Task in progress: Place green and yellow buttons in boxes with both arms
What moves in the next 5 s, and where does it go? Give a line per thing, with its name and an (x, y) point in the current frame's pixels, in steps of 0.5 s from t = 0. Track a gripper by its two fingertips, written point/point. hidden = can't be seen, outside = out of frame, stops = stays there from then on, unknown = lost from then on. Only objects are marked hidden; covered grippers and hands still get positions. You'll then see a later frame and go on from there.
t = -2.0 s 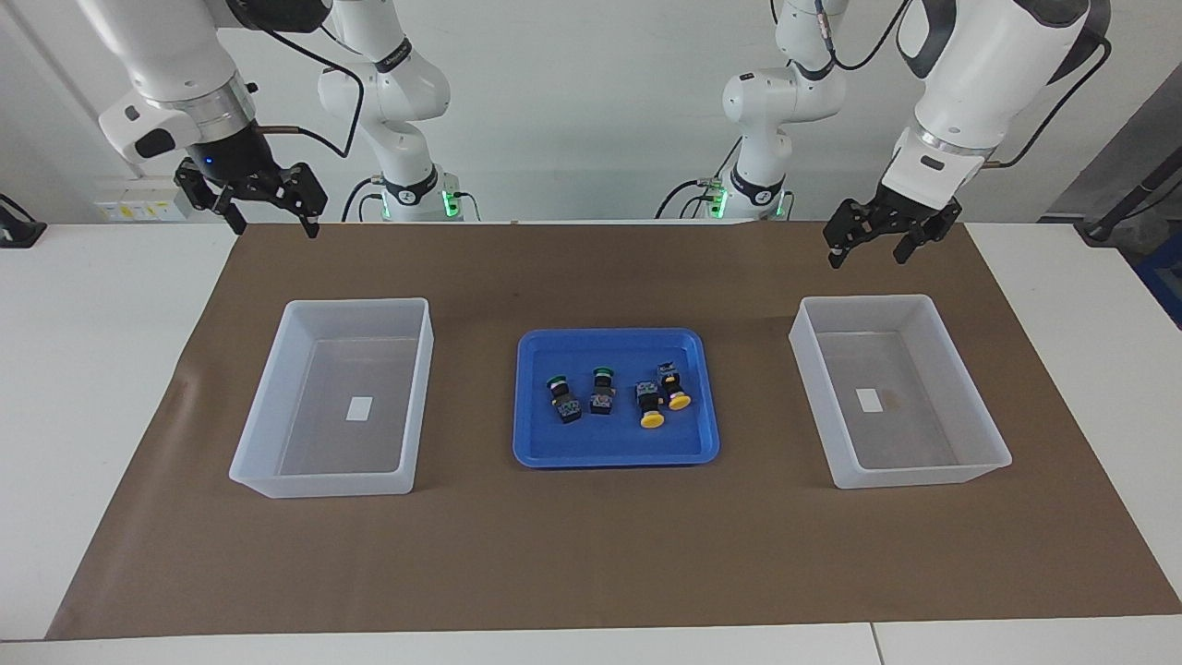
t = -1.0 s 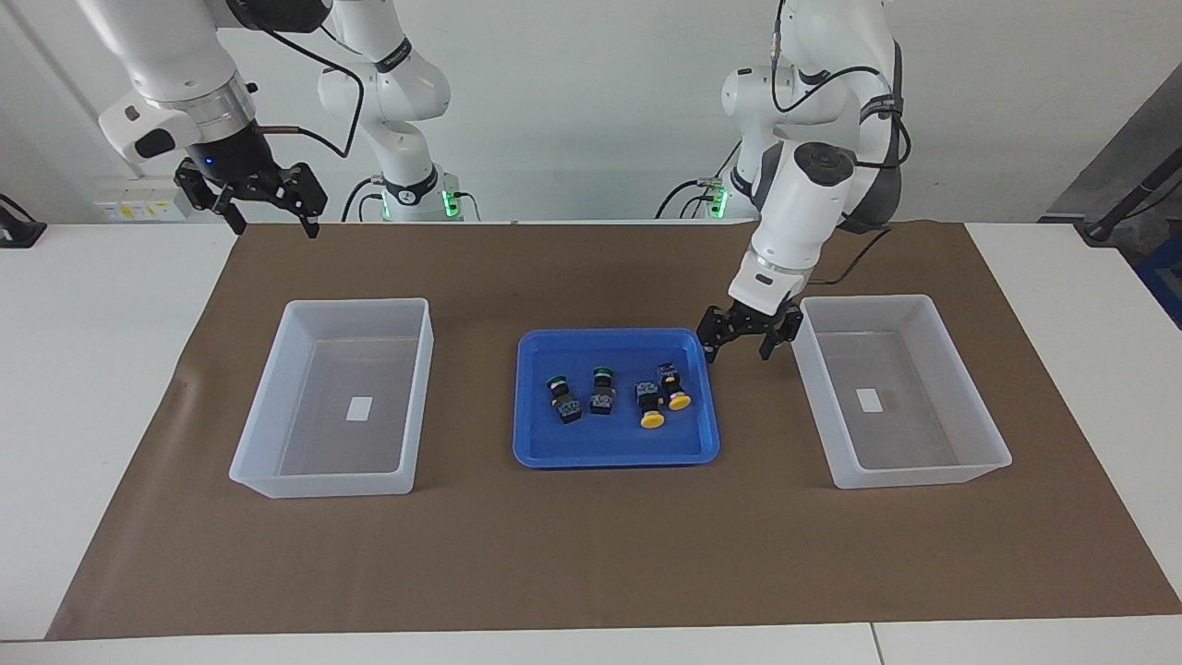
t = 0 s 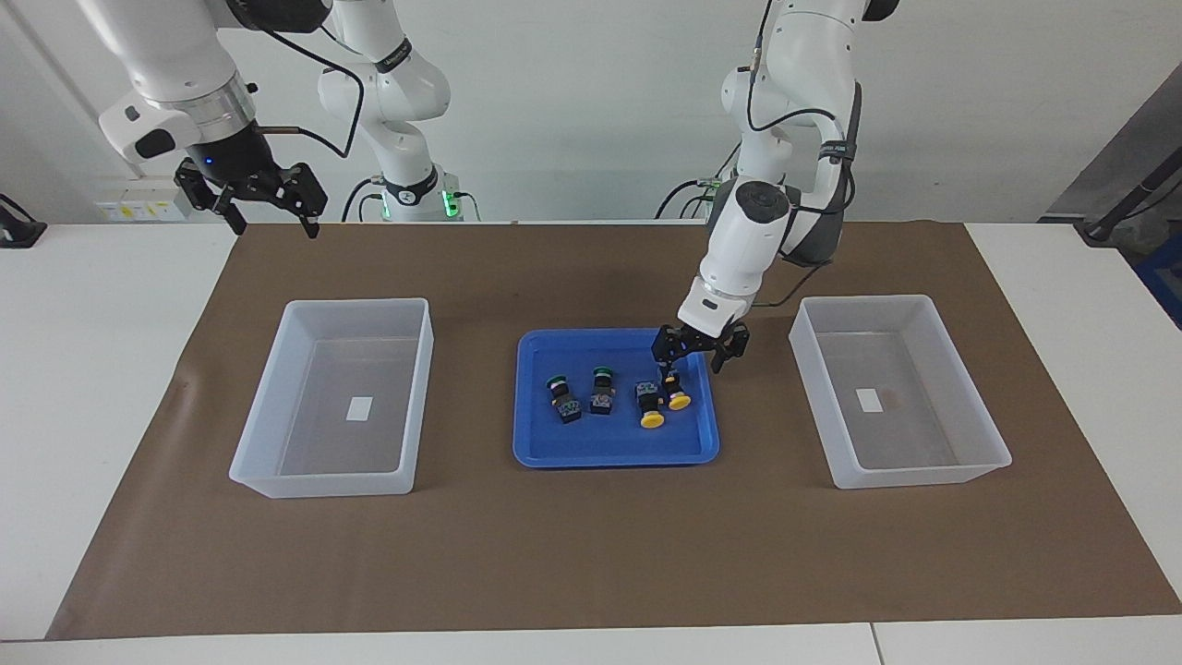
green button: (563, 397) (563, 397) (563, 397) (563, 397) (563, 397) (563, 397) (563, 397) (563, 397) (565, 397) (570, 397) (535, 396)
yellow button: (674, 388) (674, 388) (676, 389) (691, 390) (781, 386) (863, 391) (868, 397) (858, 402) stops
robot's left gripper: (659, 384)/(704, 378) (652, 383)/(696, 377) (664, 384)/(681, 382) (704, 385)/(722, 380) (832, 373)/(852, 369) (867, 381)/(887, 379) (848, 381)/(883, 379) (843, 374)/(892, 366) (745, 395)/(778, 367) (706, 408)/(704, 368) (681, 403)/(667, 362)
robot's right gripper: (243, 230)/(311, 233) (243, 230)/(311, 233) (243, 230)/(311, 233) (243, 230)/(311, 233) (244, 229)/(312, 233) (303, 272)/(370, 267) (455, 371)/(513, 357) (532, 403)/(579, 382) (547, 401)/(585, 381) (555, 404)/(574, 394) (527, 396)/(548, 387)

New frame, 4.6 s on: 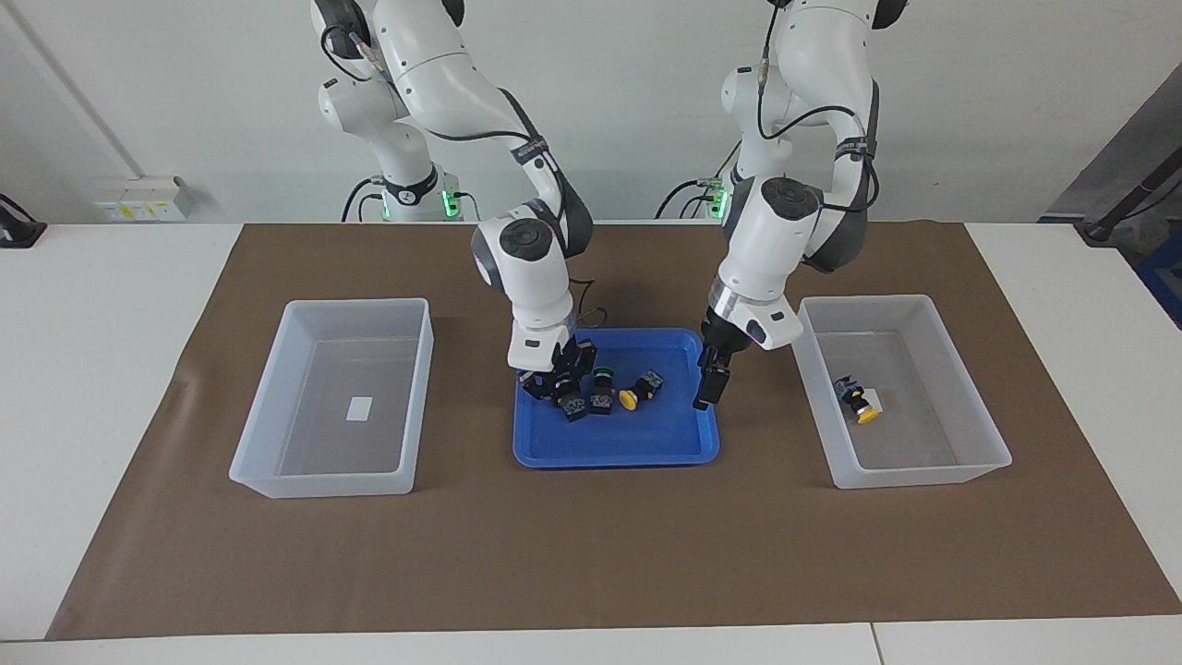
green button: (571, 397) (522, 394) (428, 379) (372, 419) (347, 436) stops
green button: (602, 390) (602, 390) (602, 390) (602, 390) (602, 390) (602, 390) (602, 390) (602, 390) (602, 390) (577, 388) (420, 375)
yellow button: (639, 390) (639, 390) (639, 390) (635, 386) (636, 385) (654, 397) (812, 406) (906, 399) (931, 373) (906, 358) (889, 358)
robot's left gripper: (707, 409)/(701, 368) (674, 402)/(659, 362) (656, 401)/(639, 363) (649, 401)/(634, 371) (653, 403)/(644, 386) (752, 428)/(737, 409) (868, 428)/(856, 406) (937, 410)/(937, 391) (925, 380)/(942, 371) (890, 364)/(910, 362) (884, 365)/(917, 364)
robot's right gripper: (556, 404)/(574, 394) (510, 389)/(532, 382) (344, 390)/(370, 383) (323, 434)/(346, 426) (305, 437)/(360, 413) (397, 393)/(455, 381) (518, 371)/(571, 373) (580, 392)/(631, 391) (589, 399)/(623, 396) (567, 402)/(592, 401) (392, 379)/(421, 371)

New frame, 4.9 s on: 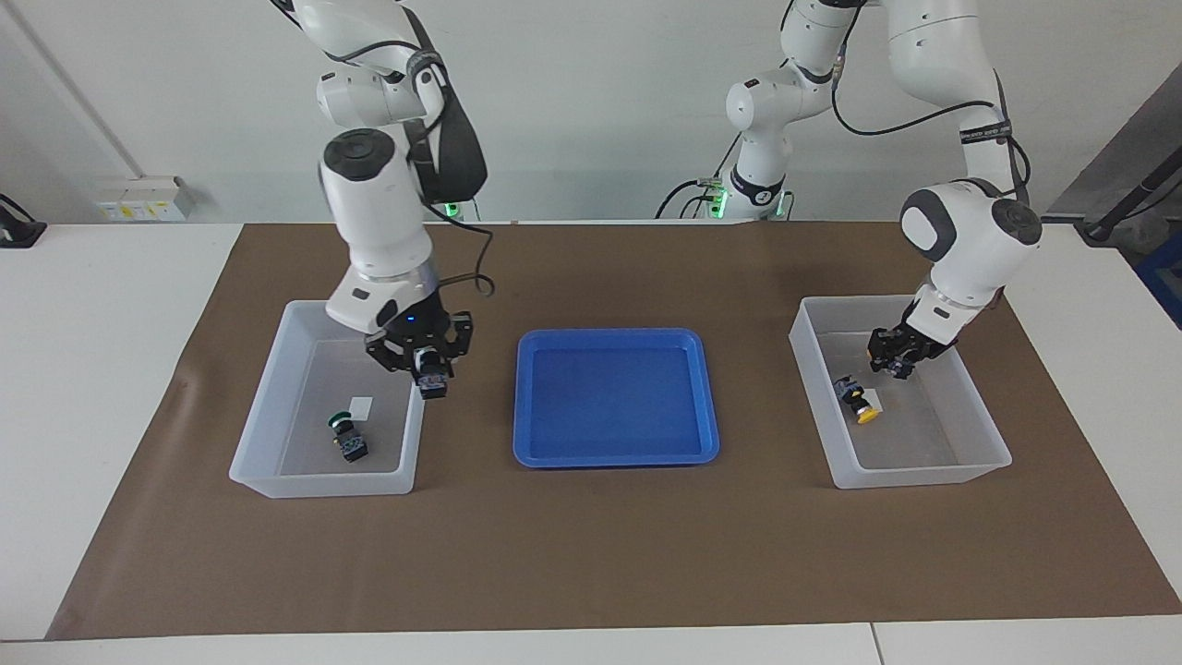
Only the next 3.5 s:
green button: (428, 375) (365, 375) (363, 381) (370, 387) stops
robot's left gripper: (883, 365)/(911, 363) (910, 363)/(956, 363) (884, 335)/(934, 334) (871, 271)/(925, 272) (854, 240)/(910, 238) (847, 265)/(899, 261) (857, 271)/(906, 264) (868, 266)/(926, 256)
robot's right gripper: (416, 381)/(445, 374) (346, 385)/(372, 375) (360, 394)/(386, 384) (330, 391)/(388, 377) (283, 335)/(350, 335) (238, 243)/(305, 253) (260, 239)/(324, 248) (250, 241)/(317, 246)

